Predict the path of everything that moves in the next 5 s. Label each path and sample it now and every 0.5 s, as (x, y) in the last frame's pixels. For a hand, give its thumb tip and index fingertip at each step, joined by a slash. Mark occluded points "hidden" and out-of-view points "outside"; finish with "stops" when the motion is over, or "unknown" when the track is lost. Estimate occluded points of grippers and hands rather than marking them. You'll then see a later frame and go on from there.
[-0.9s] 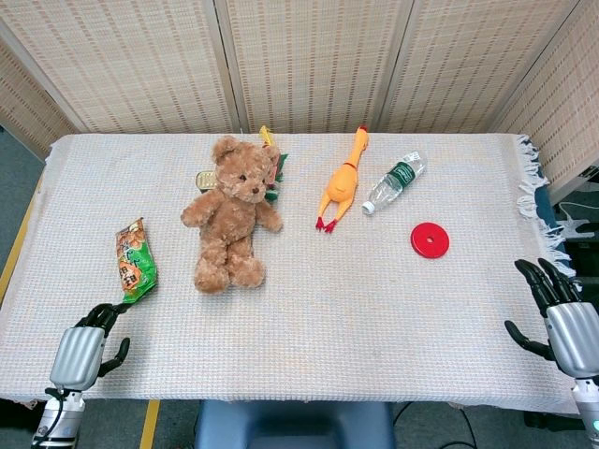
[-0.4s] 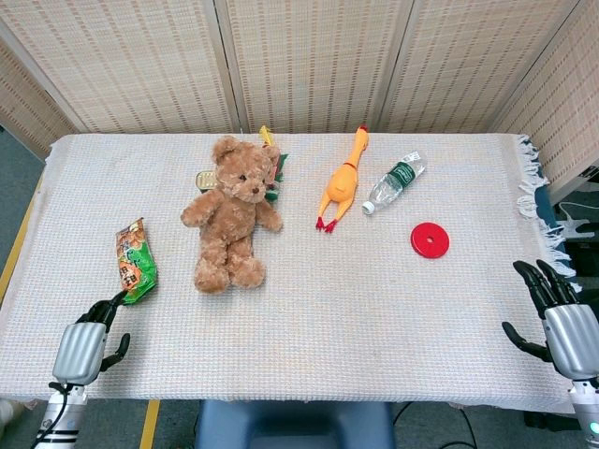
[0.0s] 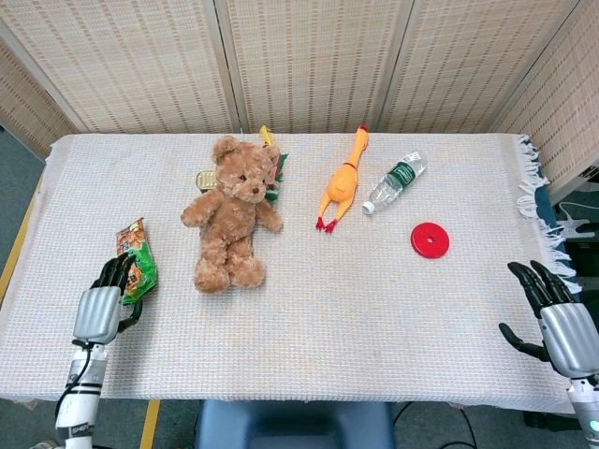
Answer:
left hand: (139, 300)/(135, 255) (168, 255)/(154, 213) (185, 239)/(168, 199) (197, 230)/(180, 192) (205, 231)/(192, 197) (204, 230)/(191, 204) (198, 229)/(188, 206) (196, 229)/(188, 206) (197, 232)/(189, 209) (198, 234)/(190, 211) (200, 230)/(193, 207)

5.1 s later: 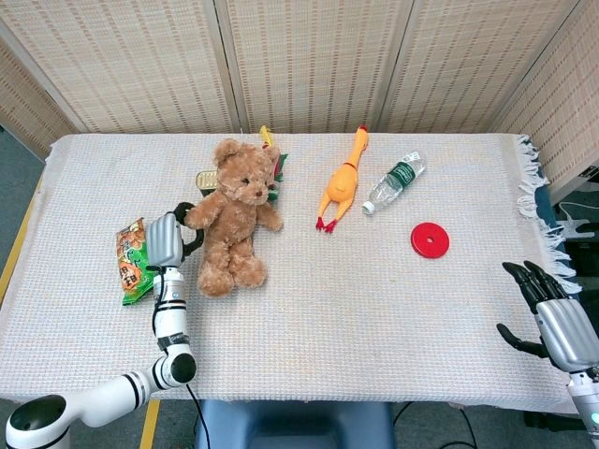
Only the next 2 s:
left hand: (200, 229)/(194, 206) (199, 233)/(193, 209) (195, 242)/(190, 213) (173, 265)/(173, 220) (150, 320)/(159, 276)

